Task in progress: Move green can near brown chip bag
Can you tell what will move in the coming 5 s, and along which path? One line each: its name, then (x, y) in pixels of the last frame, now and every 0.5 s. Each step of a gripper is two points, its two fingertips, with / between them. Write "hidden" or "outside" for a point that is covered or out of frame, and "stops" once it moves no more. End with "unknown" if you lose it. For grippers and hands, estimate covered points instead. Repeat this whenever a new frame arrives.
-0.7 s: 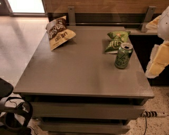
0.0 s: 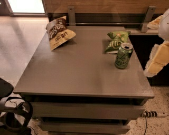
robot gripper: (147, 75)/(148, 26) (147, 67)/(161, 22) (142, 63)/(166, 26) (134, 63)/(163, 34) (122, 63)/(148, 42) (120, 65)/(145, 44) (118, 66)/(140, 47) (114, 66)/(135, 48) (111, 63)/(129, 47) (112, 58)/(124, 50) (112, 57)/(123, 50)

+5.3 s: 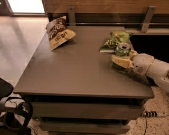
green soda can: (121, 56) (120, 39) (119, 22) (106, 18) (93, 14) (86, 15) (83, 18) (81, 20) (79, 22) (79, 24) (78, 25)
robot gripper: (112, 57)/(123, 50) (111, 40)/(122, 34) (109, 24)/(120, 18) (97, 20)/(107, 14) (85, 16)/(95, 11) (79, 17)/(87, 13) (76, 20)/(84, 16) (75, 21)/(83, 17) (73, 23)/(81, 19) (71, 25)/(80, 21) (69, 26)/(81, 20)

